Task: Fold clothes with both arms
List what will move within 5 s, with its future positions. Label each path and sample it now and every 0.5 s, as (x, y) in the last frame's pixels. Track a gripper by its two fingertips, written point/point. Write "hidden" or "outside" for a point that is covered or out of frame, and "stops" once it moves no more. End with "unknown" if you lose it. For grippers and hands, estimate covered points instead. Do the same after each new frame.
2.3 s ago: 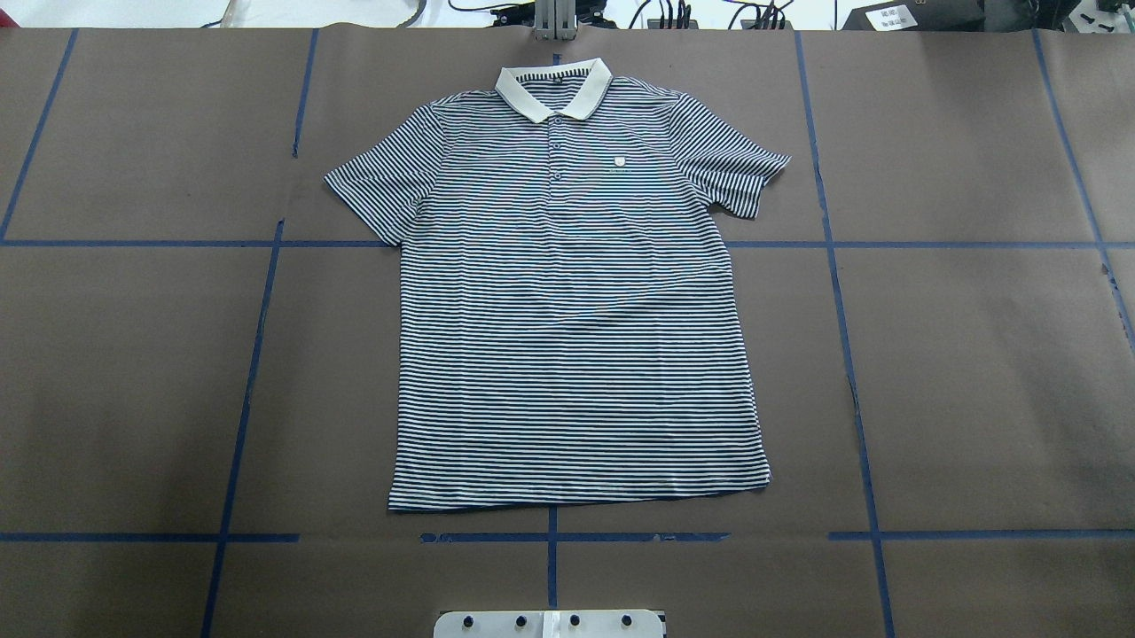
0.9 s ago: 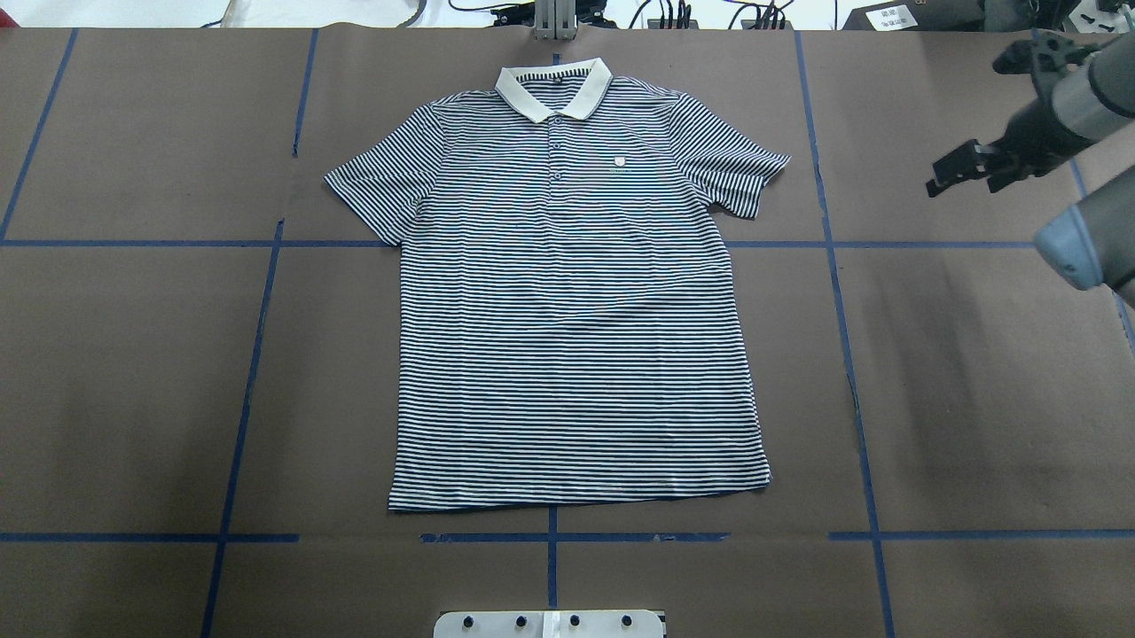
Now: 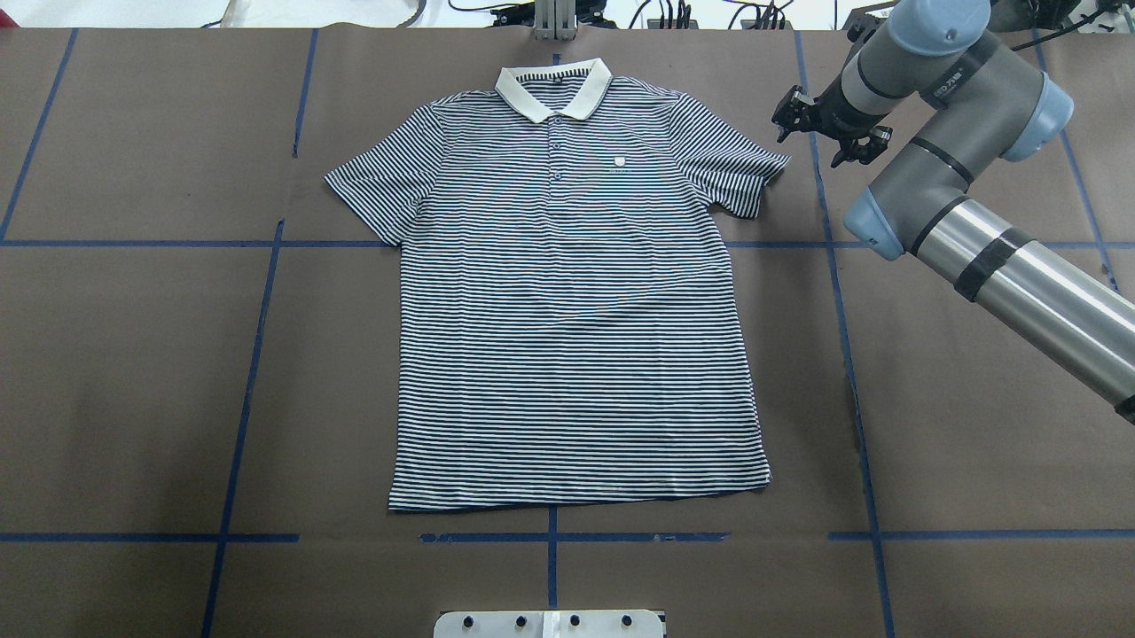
robot's left gripper: outside outside outside outside outside outside outside outside outside (155, 138)/(214, 144) (262, 146)/(317, 144)
robot's right gripper: (780, 140)/(830, 162) (768, 149)/(811, 169) (766, 154)/(800, 170) (769, 156)/(769, 156) (695, 151)/(696, 151) (634, 146)/(634, 146) (644, 136)/(644, 136) (631, 113)/(656, 123) (635, 83)/(690, 108) (701, 93)/(756, 123) (773, 129)/(830, 159)

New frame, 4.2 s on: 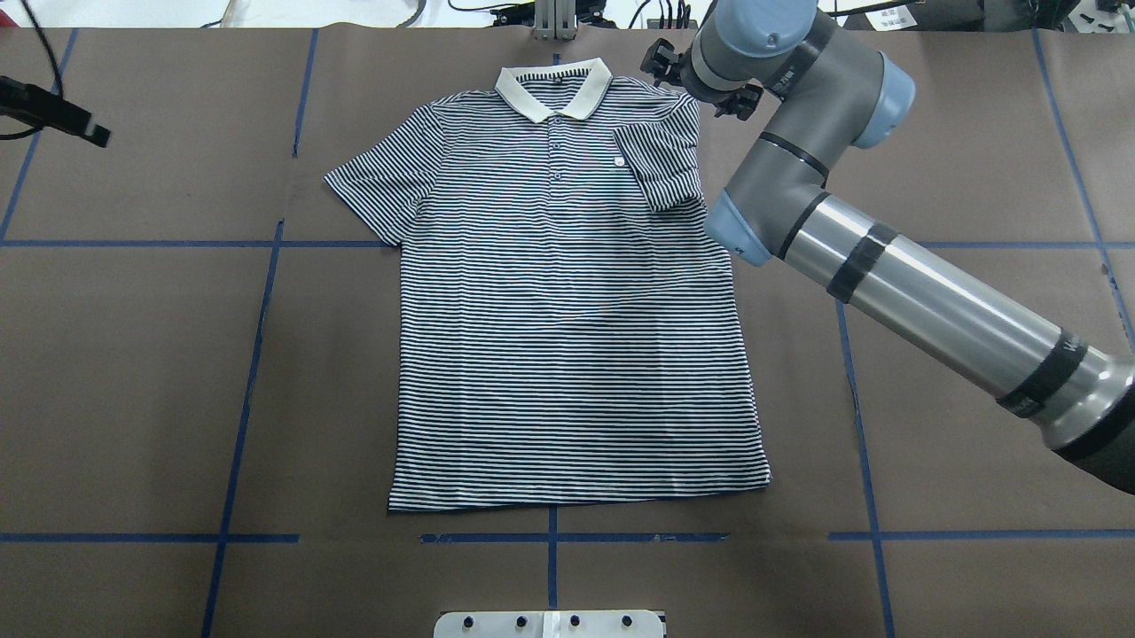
robot's left gripper: (48, 127)/(105, 143) (217, 141)/(275, 142) (292, 153)/(339, 151) (318, 174)/(354, 172) (323, 180)/(352, 179) (345, 174)/(346, 174) (408, 153)/(408, 153) (456, 159)/(457, 159) (462, 147)/(464, 146) (438, 155)/(461, 149) (424, 210)/(460, 198)
robot's right gripper: (661, 83)/(716, 111) (742, 109)/(798, 140) (784, 138)/(840, 168) (784, 142)/(842, 169) (782, 143)/(840, 169) (779, 144)/(837, 170) (780, 142)/(838, 169) (780, 144)/(838, 170) (780, 146)/(838, 172) (752, 135)/(809, 166) (706, 231)/(765, 266)

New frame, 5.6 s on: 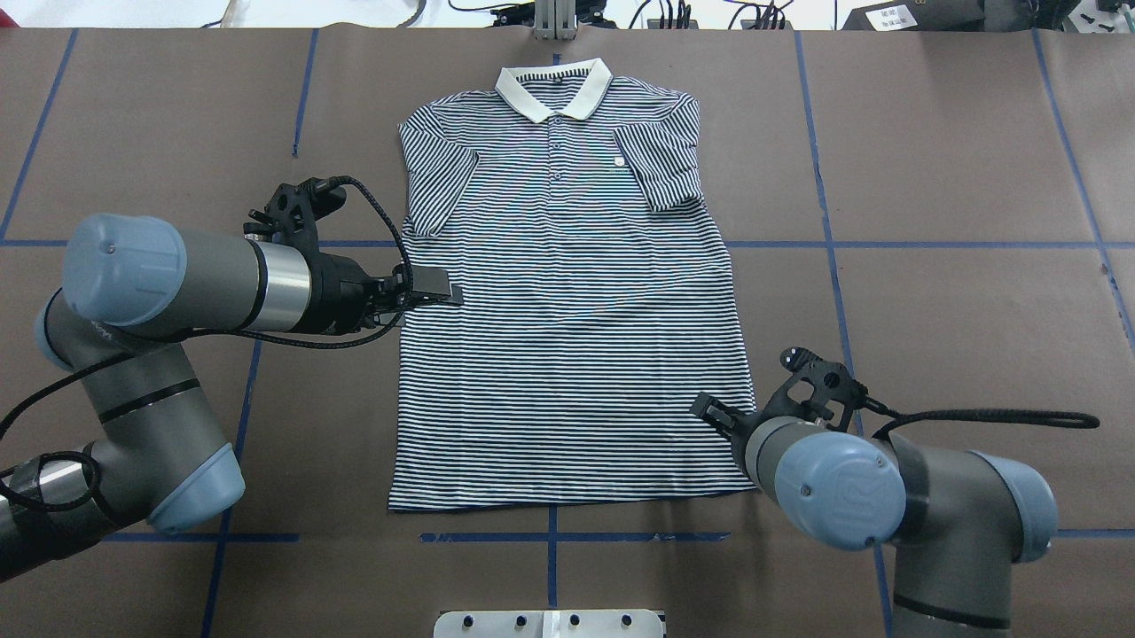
striped polo shirt: (569, 298) (569, 298) (569, 298) (569, 298) (569, 298) (569, 298) (569, 298) (569, 298) (569, 298) (569, 300) (573, 336)
robot's left gripper: (409, 313)/(461, 294) (409, 332)/(462, 312) (405, 335)/(458, 315) (397, 340)/(450, 320) (411, 409)/(462, 389) (400, 478)/(456, 458) (384, 493)/(439, 474) (378, 495)/(425, 480) (380, 500)/(414, 488) (401, 499)/(402, 499) (396, 539)/(397, 539)
robot's right gripper: (710, 408)/(767, 443) (733, 460)/(783, 492) (743, 470)/(784, 497) (757, 476)/(757, 477) (764, 473)/(765, 473) (767, 480)/(768, 481) (768, 481)/(768, 481) (767, 480)/(767, 481) (767, 481)/(767, 481) (767, 481)/(767, 481) (779, 526)/(779, 526)

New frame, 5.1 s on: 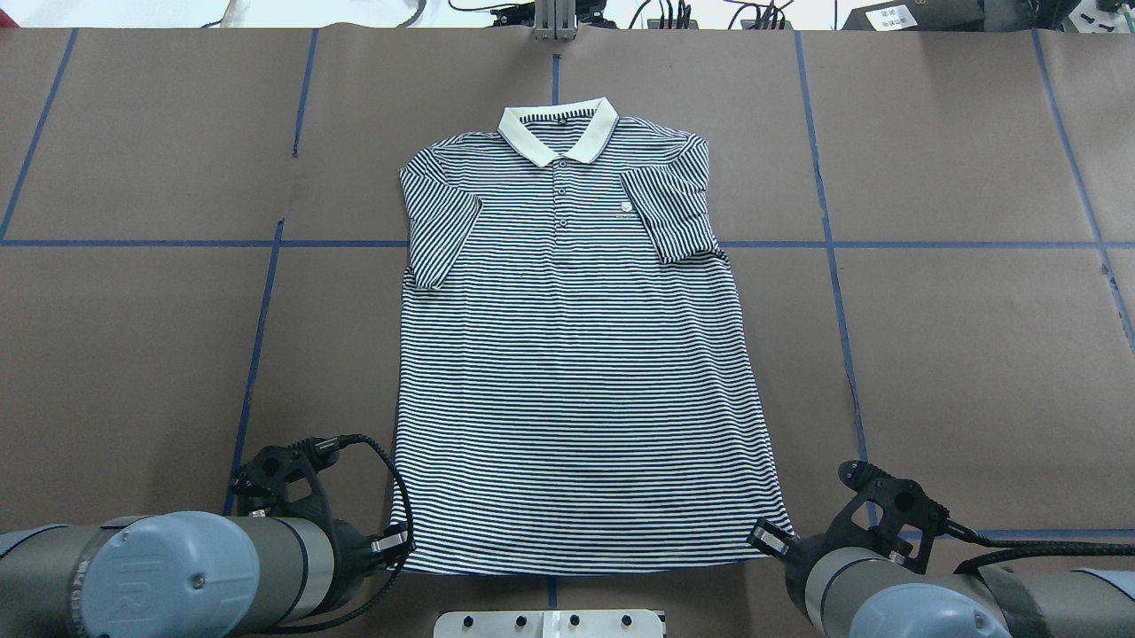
striped polo shirt: (575, 351) (571, 333) (567, 283) (566, 247) (564, 239) stops
robot's left gripper: (391, 552)/(391, 552) (409, 493)/(409, 493) (417, 293)/(418, 293) (398, 193)/(398, 192) (387, 178)/(387, 178) (384, 177)/(385, 176) (389, 180)/(390, 180) (384, 179)/(407, 172) (393, 171)/(418, 162) stops
robot's right gripper: (785, 542)/(786, 542) (775, 465)/(775, 466) (744, 283)/(744, 283) (727, 185)/(727, 185) (716, 153)/(716, 153) (712, 140)/(713, 140) (714, 140)/(714, 141) (693, 135)/(714, 148) (701, 169)/(726, 185) (725, 261)/(759, 283) (723, 292)/(759, 317)

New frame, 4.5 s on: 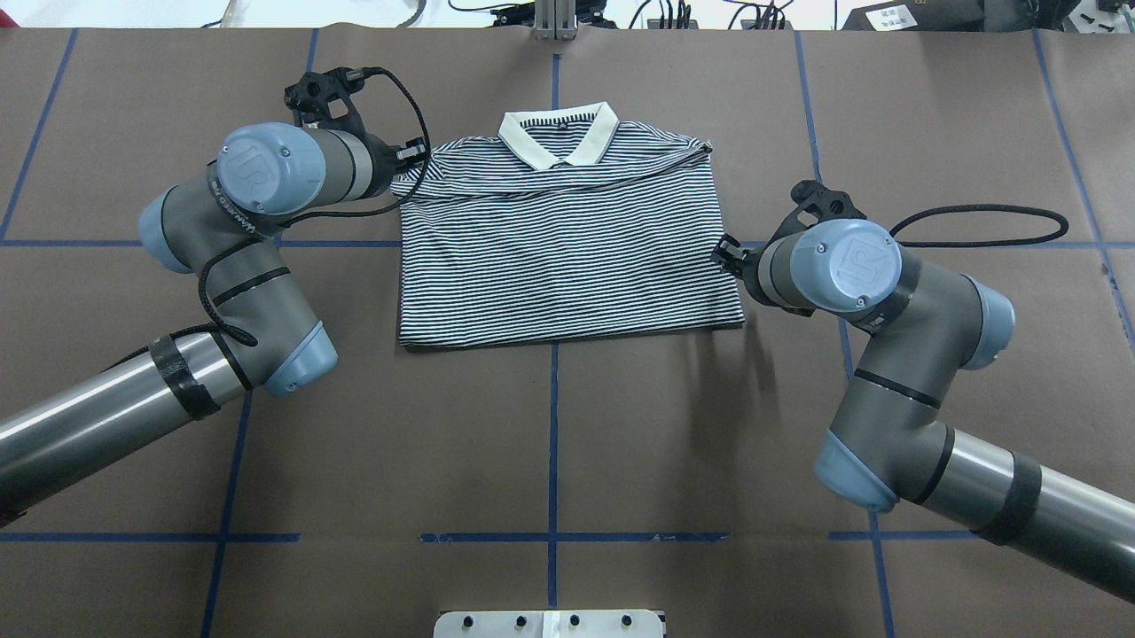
striped polo shirt: (564, 234) (564, 234) (564, 234) (564, 234) (591, 274) (642, 382) (654, 420) stops
robot's left gripper: (396, 169)/(421, 161) (397, 172)/(422, 163) (397, 172)/(423, 164) (397, 173)/(422, 164) (400, 170)/(426, 162) (418, 170)/(443, 161) (428, 227)/(453, 216) (440, 361)/(471, 347) (432, 420)/(467, 406) (431, 427)/(463, 416) (438, 422)/(454, 416)
robot's right gripper: (726, 264)/(759, 287) (723, 293)/(759, 318) (719, 308)/(751, 330) (735, 321)/(736, 321) (752, 369)/(753, 370) (767, 562)/(769, 563) (765, 616)/(804, 636) (752, 497)/(825, 546) (749, 432)/(816, 484) (744, 415)/(810, 468) (744, 415)/(810, 467)

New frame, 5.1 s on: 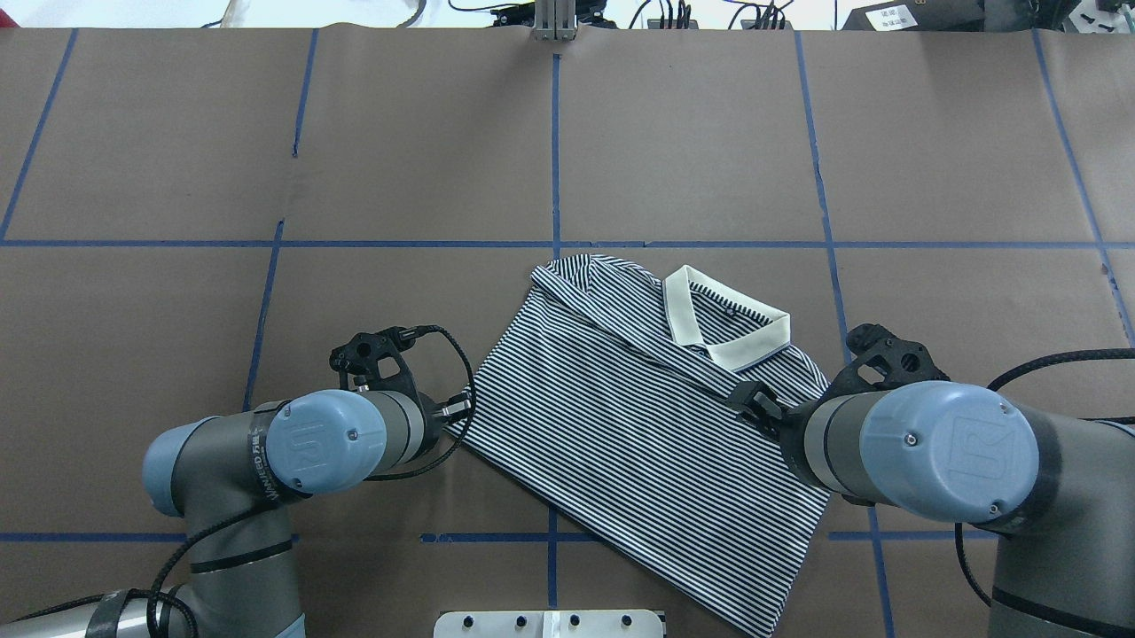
striped polo shirt: (656, 429) (656, 429) (656, 429) (656, 429) (656, 429) (656, 429) (643, 427) (596, 395) (546, 333) (523, 302) (523, 303)
robot's left gripper: (443, 418)/(448, 416) (438, 392)/(439, 392) (437, 387)/(440, 386) (431, 406)/(459, 397) (438, 408)/(465, 399) (457, 403)/(457, 402) (436, 376)/(436, 375) (404, 292)/(405, 292) (423, 161)/(423, 161) (422, 91)/(435, 90) (370, 128)/(404, 124)
robot's right gripper: (744, 415)/(810, 467) (744, 415)/(809, 466) (743, 415)/(808, 466) (737, 414)/(802, 465) (735, 414)/(800, 465) (735, 414)/(800, 465) (736, 414)/(800, 465) (736, 413)/(801, 465) (731, 410)/(795, 461) (684, 387)/(746, 437) (609, 377)/(675, 410)

